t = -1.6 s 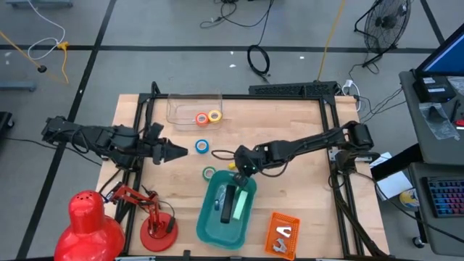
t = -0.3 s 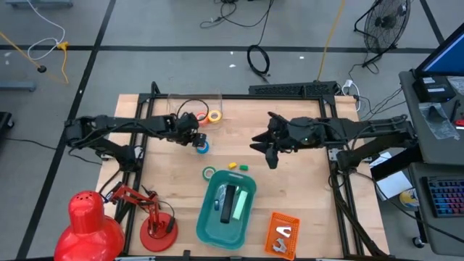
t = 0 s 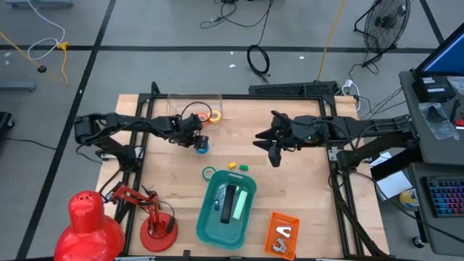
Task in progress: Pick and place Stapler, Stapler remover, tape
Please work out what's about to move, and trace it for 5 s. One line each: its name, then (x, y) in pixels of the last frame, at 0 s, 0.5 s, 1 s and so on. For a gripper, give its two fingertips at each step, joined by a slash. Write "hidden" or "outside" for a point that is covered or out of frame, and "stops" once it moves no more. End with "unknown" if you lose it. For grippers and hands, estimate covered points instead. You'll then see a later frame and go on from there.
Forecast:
blue tape roll: (202, 146) (209, 146) (208, 129) (197, 107) (192, 108) (188, 110) stops
robot's left gripper: (194, 144)/(202, 145) (195, 148)/(199, 149) (211, 122)/(212, 122) (191, 105)/(192, 105) (187, 108)/(189, 109) (182, 108)/(185, 108) (181, 110)/(186, 111) (193, 111)/(195, 112) (210, 139)/(211, 141) (219, 153)/(223, 159) (222, 154)/(225, 160)

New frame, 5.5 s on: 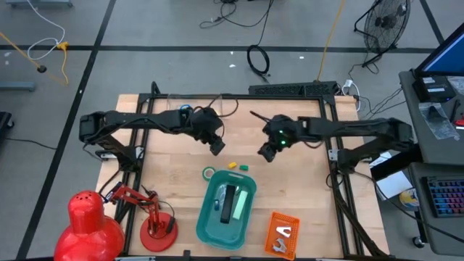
small green stapler: (244, 167) (244, 167) (243, 167) (241, 167) hidden (163, 188) stops
teal plastic basket: (226, 210) (226, 210) (226, 210) (226, 212) (236, 216) (233, 220) stops
black stapler: (228, 204) (228, 204) (227, 204) (226, 206) (228, 212) (231, 215) stops
small blue stapler: (217, 204) (217, 204) (216, 205) (215, 210) (219, 220) (226, 233) stops
robot's left gripper: (221, 140)/(225, 145) (213, 139)/(217, 144) (211, 139)/(215, 145) (212, 140)/(215, 145) (212, 141)/(216, 146) (212, 141)/(216, 146) (209, 145)/(213, 151) (210, 150)/(213, 155) (207, 166)/(210, 170) (212, 195)/(212, 195) (182, 227)/(182, 227)
robot's right gripper: (258, 152)/(260, 149) (241, 161)/(244, 157) (244, 170)/(245, 166) (241, 171)/(242, 166) (246, 171)/(247, 166) (245, 171)/(246, 166) (244, 170)/(245, 165) (240, 170)/(241, 165) (240, 170)/(241, 165) (246, 161)/(247, 156) (250, 156)/(252, 151)

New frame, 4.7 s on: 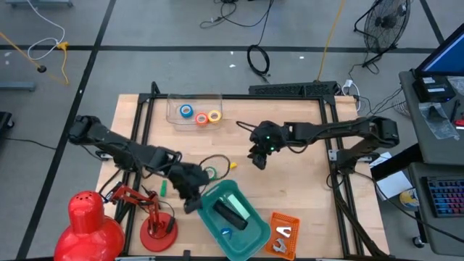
teal plastic basket: (233, 220) (234, 220) (235, 220) (236, 220) (236, 220) (237, 220) (241, 221) stops
black stapler: (231, 215) (232, 214) (232, 214) (233, 214) (233, 214) (234, 215) (237, 215) stops
pale mint stapler: (239, 207) (240, 207) (241, 207) (242, 207) (242, 207) (244, 208) (247, 208) stops
small blue stapler: (226, 233) (227, 232) (227, 231) (228, 231) (228, 231) (228, 232) (232, 233) stops
orange plastic basket: (282, 236) (282, 236) (283, 236) (283, 236) (283, 236) (285, 236) (290, 237) (295, 238) stops
white staple remover: (283, 231) (284, 231) (284, 231) (284, 231) (284, 231) (286, 231) (291, 233) (296, 234) stops
grey staple remover: (280, 246) (280, 246) (280, 246) (280, 246) (280, 246) (281, 246) (285, 247) (289, 247) stops
robot's left gripper: (203, 209)/(203, 209) (186, 222)/(186, 222) (198, 205)/(198, 205) (206, 190)/(206, 190) (211, 180)/(211, 180) (217, 188)/(217, 188) (225, 187)/(225, 187) (227, 170)/(227, 170) (220, 199)/(220, 199) (205, 205)/(205, 205) (201, 204)/(201, 204)
robot's right gripper: (247, 157)/(249, 152) (250, 157)/(252, 152) (252, 160)/(254, 156) stops

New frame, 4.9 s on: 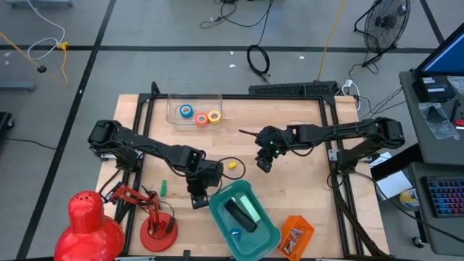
teal plastic basket: (244, 221) (244, 221) (243, 220) (232, 216) (218, 213) stops
black stapler: (241, 216) (241, 216) (240, 216) (233, 212) (223, 206) stops
pale mint stapler: (250, 209) (250, 209) (250, 209) (243, 208) (233, 206) stops
small blue stapler: (236, 233) (236, 233) (234, 233) (224, 226) (210, 214) stops
robot's left gripper: (200, 204)/(200, 204) (214, 205)/(214, 205) (215, 199)/(215, 199) (212, 185)/(212, 185) (217, 177)/(217, 177) (223, 161)/(223, 161) (210, 143)/(210, 143) (200, 130)/(200, 131) (201, 133)/(201, 133) stops
robot's right gripper: (255, 159)/(257, 155) (256, 159)/(258, 155) (256, 158)/(258, 154) (256, 158)/(258, 154) (256, 158)/(259, 154) (254, 160)/(255, 155) (243, 161)/(245, 155) (231, 169)/(232, 159) (236, 171)/(236, 161) (233, 168)/(234, 158) (232, 177)/(233, 168)

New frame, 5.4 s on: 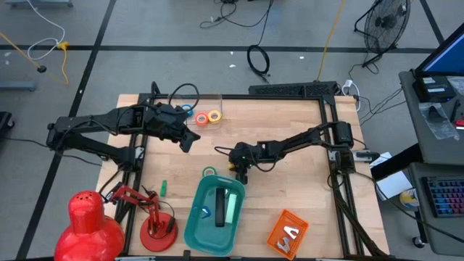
small yellow stapler: (232, 165) (243, 146) (232, 170) hidden hidden hidden hidden hidden (215, 191) stops
robot's left gripper: (201, 137)/(201, 137) (201, 135)/(201, 135) (200, 141)/(200, 141) (196, 154)/(197, 154) (195, 161)/(195, 161) (193, 167)/(193, 167) (193, 168)/(193, 168) (193, 164)/(193, 165) (175, 162)/(175, 163) (160, 173)/(163, 175) (156, 185)/(163, 188)
robot's right gripper: (235, 172)/(235, 169) (241, 150)/(242, 146) (230, 172)/(231, 169) (207, 207)/(208, 204) (207, 211)/(209, 208) (209, 197)/(211, 194) (207, 196)/(211, 192) (200, 194)/(203, 189) (206, 187)/(208, 181) (229, 166)/(231, 161) (239, 155)/(242, 149)

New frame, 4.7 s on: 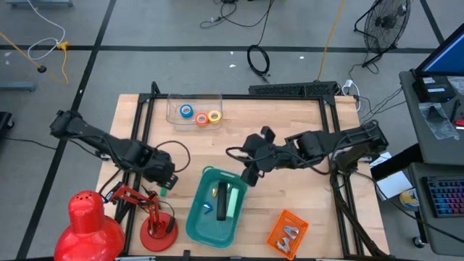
small green stapler: (163, 188) (163, 188) (162, 190) (168, 192) (180, 192) (196, 193) (212, 193) (216, 183) (220, 173) (215, 175) (209, 177)
robot's left gripper: (159, 181)/(165, 184) (159, 187)/(167, 190) (155, 189)/(164, 191) (165, 192)/(167, 192) (177, 188)/(179, 189) (196, 182)/(195, 182) (210, 192)/(210, 193) (224, 178)/(223, 179) (220, 169)/(220, 169) (214, 157)/(213, 158) (209, 167)/(209, 168)
robot's right gripper: (237, 158)/(240, 152) (239, 153)/(241, 147) (239, 152)/(241, 146) (239, 152)/(241, 146) (238, 156)/(240, 149) (232, 165)/(233, 159) (217, 160)/(217, 154) (216, 162)/(216, 157) (218, 168)/(218, 163) (218, 167)/(217, 162) (230, 170)/(230, 165)

